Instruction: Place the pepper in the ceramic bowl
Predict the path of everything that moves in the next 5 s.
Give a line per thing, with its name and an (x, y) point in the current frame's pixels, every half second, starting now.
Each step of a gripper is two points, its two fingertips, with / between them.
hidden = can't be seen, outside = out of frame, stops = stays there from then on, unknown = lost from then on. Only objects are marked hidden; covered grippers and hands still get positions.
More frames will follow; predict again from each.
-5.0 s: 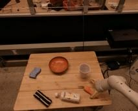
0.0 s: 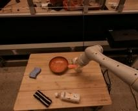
orange pepper: (73, 66) (72, 65) (70, 65) (69, 64) (68, 63) (67, 62) (65, 61) (64, 60) (63, 60) (62, 59) (61, 58)
robot's right gripper: (75, 65)/(75, 64) (72, 63)/(72, 63) (70, 62)/(70, 61) (68, 61)/(68, 60) (67, 60)/(67, 59) (66, 59)/(66, 58) (65, 58)/(65, 57) (65, 58)/(65, 57) (64, 57)/(64, 56) (63, 57)/(63, 56) (63, 57)/(63, 56)

